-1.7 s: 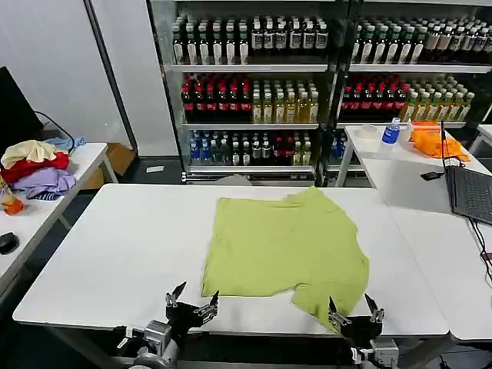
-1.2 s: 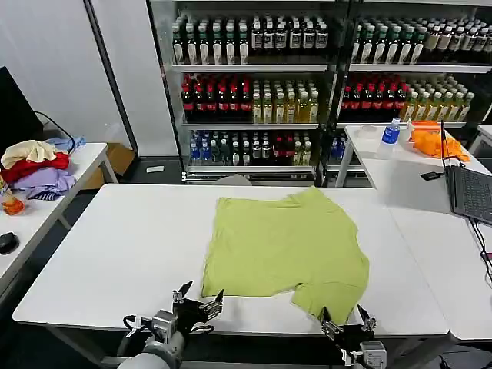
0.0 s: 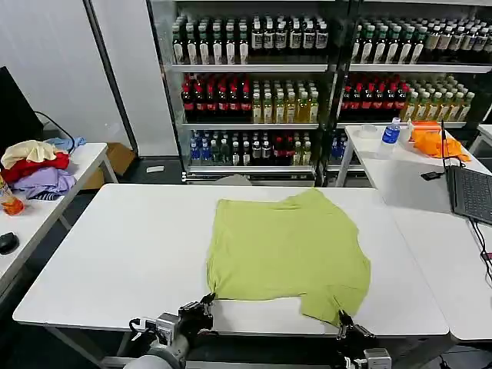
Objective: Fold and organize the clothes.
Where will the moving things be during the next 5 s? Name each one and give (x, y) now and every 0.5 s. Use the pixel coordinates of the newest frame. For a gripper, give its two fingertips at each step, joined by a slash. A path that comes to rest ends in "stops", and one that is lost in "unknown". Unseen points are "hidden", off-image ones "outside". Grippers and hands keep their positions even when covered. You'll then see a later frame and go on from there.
green T-shirt: (290, 254) (289, 251) (289, 247) (288, 244) (288, 242) (288, 241) (288, 241) (288, 241) (288, 241) (288, 241) (291, 245)
robot's left gripper: (214, 293)/(214, 293) (209, 291)/(210, 291) (206, 285)/(206, 285) (205, 270)/(206, 270) (212, 253)/(213, 253) (206, 243)/(230, 247) (209, 244)/(233, 248) (206, 253)/(231, 258) (223, 261)/(225, 261) (224, 265)/(225, 265) (225, 270)/(226, 270)
robot's right gripper: (344, 308)/(344, 308) (357, 297)/(357, 297) (365, 280)/(365, 280) (366, 255)/(366, 255) (354, 231)/(354, 231) (324, 236)/(348, 225) (323, 239)/(348, 229) (341, 257)/(367, 251) (361, 270)/(361, 270) (356, 275)/(356, 275) (358, 279)/(358, 279)

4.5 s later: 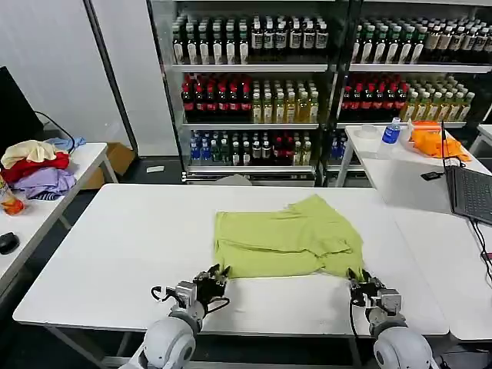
green T-shirt: (288, 241) (291, 245) (290, 258) (290, 269) (290, 278) stops
robot's left gripper: (224, 265)/(225, 265) (225, 270)/(226, 270) (217, 278)/(218, 278) (212, 294)/(213, 294) (198, 297)/(225, 304) (190, 277)/(218, 284) (193, 252)/(219, 255) (206, 236)/(229, 238) (217, 238)/(218, 238) (215, 242)/(216, 242) (218, 238)/(219, 238)
robot's right gripper: (356, 275)/(356, 275) (358, 279)/(358, 279) (360, 293)/(360, 293) (367, 309)/(367, 309) (351, 313)/(379, 306) (349, 280)/(378, 273) (330, 240)/(355, 236) (318, 226)/(340, 223) (322, 226)/(322, 226) stops

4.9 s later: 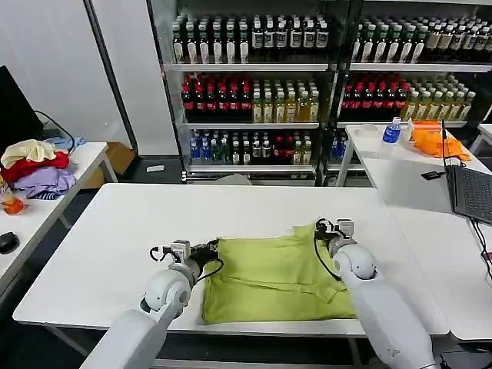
green T-shirt: (290, 277) (290, 275) (291, 281) (292, 288) (292, 292) (292, 292) (292, 292) (293, 292) (280, 289) (258, 284) (236, 279)
robot's left gripper: (218, 240)/(219, 240) (215, 235)/(216, 236) (214, 246)/(214, 246) (212, 265)/(213, 265) (200, 271)/(224, 277) (201, 271)/(226, 276) (215, 277)/(219, 277) (219, 285)/(221, 284) (215, 283)/(217, 283) (162, 266)/(163, 265) (153, 248)/(155, 247)
robot's right gripper: (320, 226)/(320, 226) (326, 218)/(326, 218) (341, 228)/(341, 228) (352, 253)/(352, 253) (338, 270)/(365, 268) (344, 276)/(371, 274) (345, 282)/(372, 279) (344, 283)/(372, 281) (345, 280)/(374, 277) stops

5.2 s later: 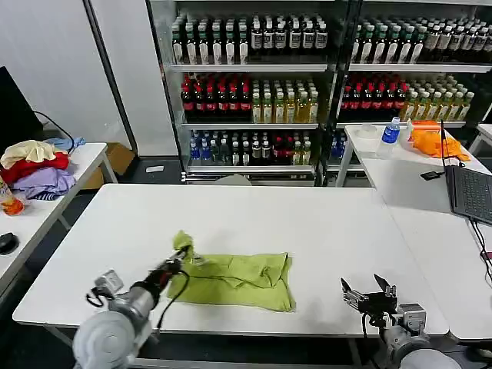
green T-shirt: (228, 278) (244, 279) (251, 280) (253, 281) (253, 281) (253, 281) (254, 282) (256, 282) (207, 268) (101, 235) (104, 253)
robot's left gripper: (179, 247)/(181, 246) (236, 254)/(237, 253) (260, 268)/(280, 260) (264, 257)/(284, 251) (210, 260)/(231, 255) (203, 273)/(223, 267) (224, 272)/(225, 272) (227, 274)/(228, 274) (206, 260)/(206, 260) (88, 221)/(89, 220) (116, 242)/(117, 242)
robot's right gripper: (343, 279)/(371, 275) (343, 277)/(371, 273) (344, 276)/(372, 271) (347, 273)/(375, 268) (348, 271)/(375, 266) (351, 272)/(379, 267) (351, 274)/(379, 269) (351, 274)/(380, 270) (353, 271)/(382, 266) (355, 259)/(384, 254) (358, 260)/(387, 255)

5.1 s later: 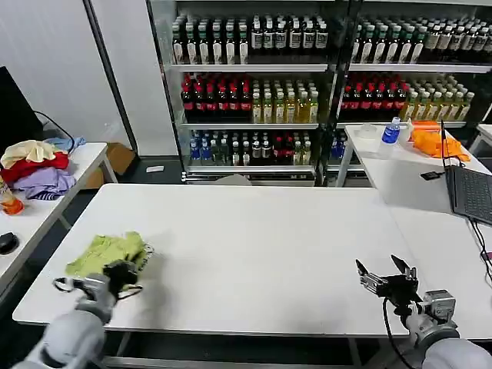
green T-shirt: (110, 259) (167, 252) (191, 252) (216, 253) (231, 253) (231, 253) (234, 252) (244, 248) (256, 243) stops
robot's left gripper: (129, 249)/(130, 249) (194, 247)/(195, 247) (239, 239)/(262, 249) (253, 231)/(277, 234) (186, 233)/(210, 230) (154, 243)/(179, 239) (149, 247)/(175, 244) (148, 249)/(174, 245) (152, 247)/(178, 244) (156, 238)/(182, 237) (155, 233)/(182, 234)
robot's right gripper: (359, 260)/(388, 256) (359, 266)/(389, 262) (359, 265)/(389, 261) (348, 261)/(376, 256) (295, 241)/(319, 238) (260, 233)/(277, 232) (266, 235)/(266, 235) (282, 228)/(282, 228) (280, 222)/(301, 218) (304, 221)/(330, 216) (335, 234)/(364, 231)

